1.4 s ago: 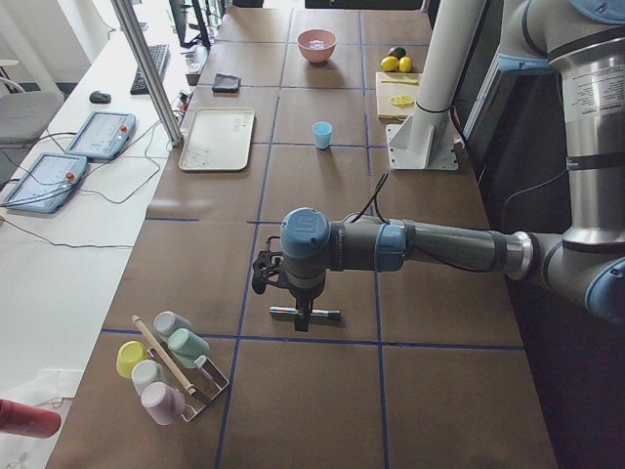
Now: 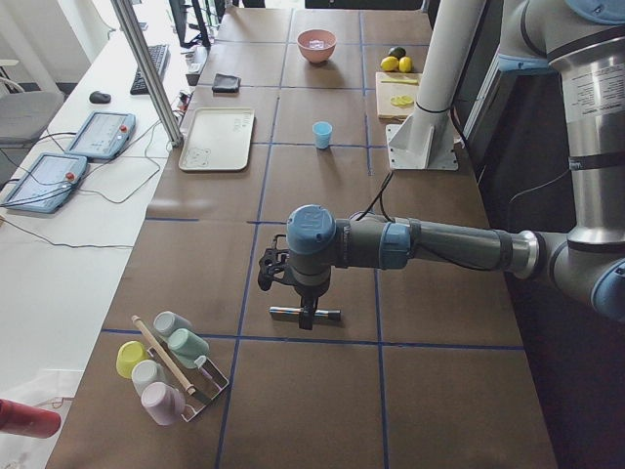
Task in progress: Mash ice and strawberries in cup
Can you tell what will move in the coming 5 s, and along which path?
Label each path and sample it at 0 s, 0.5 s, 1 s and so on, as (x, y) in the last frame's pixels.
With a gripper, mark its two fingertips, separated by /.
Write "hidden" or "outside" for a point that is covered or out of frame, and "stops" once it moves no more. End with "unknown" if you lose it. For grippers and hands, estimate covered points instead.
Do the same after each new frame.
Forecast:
robot's left gripper: (309, 323)/(315, 288) (308, 321)/(315, 286) (308, 320)/(315, 286) (308, 319)/(315, 285) (309, 311)/(316, 277) (309, 310)/(316, 275) stops
robot's right gripper: (331, 7)/(330, 0) (329, 7)/outside (329, 9)/(327, 2) (324, 19)/(324, 12) (320, 35)/(324, 28) (320, 44)/(326, 36) (320, 47)/(325, 39) (320, 47)/(325, 40) (320, 47)/(324, 43) (319, 47)/(320, 45) (313, 42)/(315, 41)

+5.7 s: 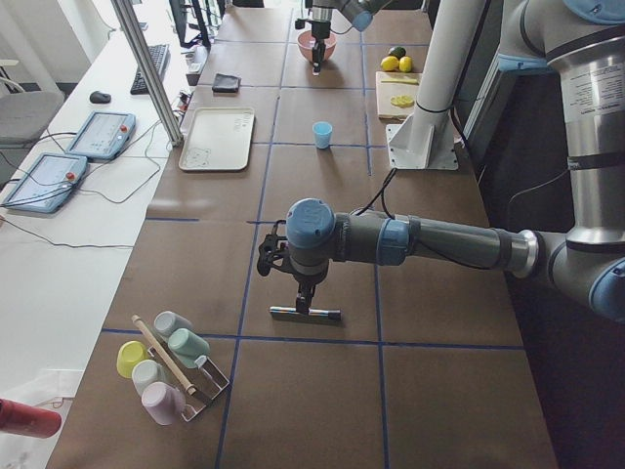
clear ice cube: (316, 73) (324, 108) hidden hidden hidden hidden hidden hidden hidden hidden hidden
robot's right gripper: (315, 73)/(317, 72) (324, 110)/(326, 109) (325, 117)/(326, 115) (322, 119)/(328, 115) (316, 107)/(324, 102) (313, 69)/(318, 64) (313, 44)/(314, 37) (310, 34)/(308, 26) (312, 36)/(311, 28) (321, 43)/(318, 34) (323, 46)/(320, 37)

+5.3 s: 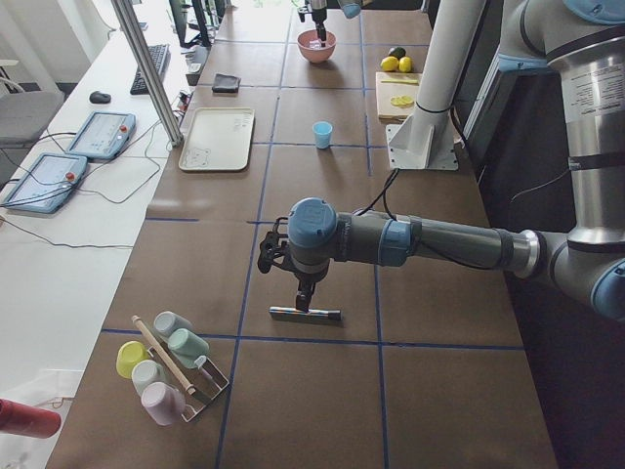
clear ice cube: (321, 45) (321, 45) (321, 45) (321, 45) (320, 40) (319, 35) (317, 37) (315, 48) (319, 80) (323, 112) hidden
robot's right gripper: (323, 47)/(319, 38) (322, 48)/(319, 40) (321, 48)/(319, 41) (321, 47)/(318, 42) (319, 45)/(318, 42) (318, 38)/(317, 35) (318, 31)/(317, 29) (313, 49)/(314, 47) (321, 87)/(322, 84) (325, 119)/(326, 116) (324, 128)/(326, 125)

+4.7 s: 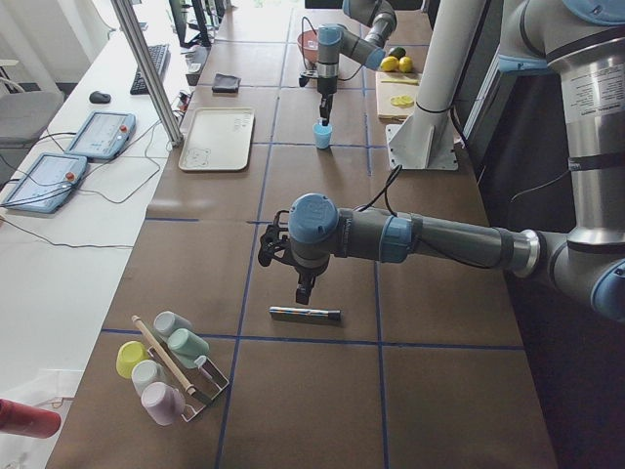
robot's right gripper: (324, 126)/(326, 123) (324, 128)/(326, 125) (322, 124)/(327, 116) (319, 90)/(321, 83) (314, 53)/(313, 47) (308, 39)/(304, 31) (309, 39)/(305, 31) (310, 41)/(306, 33) (312, 44)/(308, 36) stops

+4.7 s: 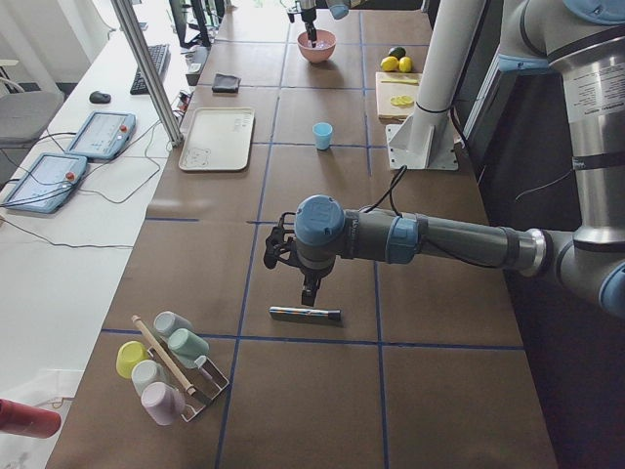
clear ice cube: (313, 45) (312, 42) (311, 39) (311, 43) (318, 69) (322, 90) (325, 108) (328, 125) hidden hidden hidden
robot's left gripper: (311, 298)/(319, 264) (311, 297)/(319, 263) (310, 296)/(319, 262) (310, 296)/(319, 262) (311, 296)/(319, 262) (311, 293)/(319, 259) (311, 292)/(320, 258) (311, 291)/(320, 257) (311, 291)/(320, 257) (311, 290)/(319, 256) (312, 264)/(316, 233)
robot's right gripper: (314, 47)/(310, 39) (313, 47)/(311, 42) (312, 45)/(311, 43) (308, 38)/(307, 35) (313, 63)/(313, 61) (328, 107)/(329, 104) (329, 125)/(330, 122) (327, 126)/(329, 123) (325, 127)/(326, 123) (322, 123)/(327, 114) (313, 88)/(319, 81)

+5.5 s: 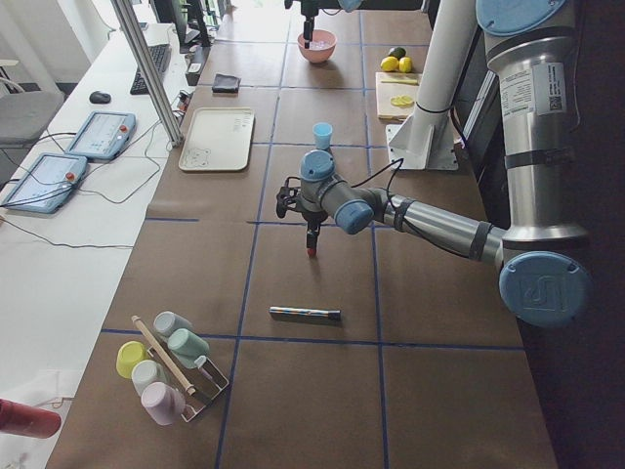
red strawberry: (311, 252) (311, 252) (311, 252) (311, 252) (311, 252) (311, 252) (311, 252) (312, 251) (315, 238) hidden hidden
robot's left gripper: (313, 247)/(316, 221) (317, 247)/(320, 223) (311, 253)/(314, 231) (306, 255)/(309, 233) (308, 259)/(310, 237) (308, 260)/(310, 238) (309, 261)/(311, 240) (310, 260)/(311, 243) (315, 246)/(315, 238) (314, 168)/(313, 160) (319, 129)/(317, 121)
robot's right gripper: (306, 49)/(309, 43) (310, 25)/(309, 18) (314, 16)/(311, 7) stops

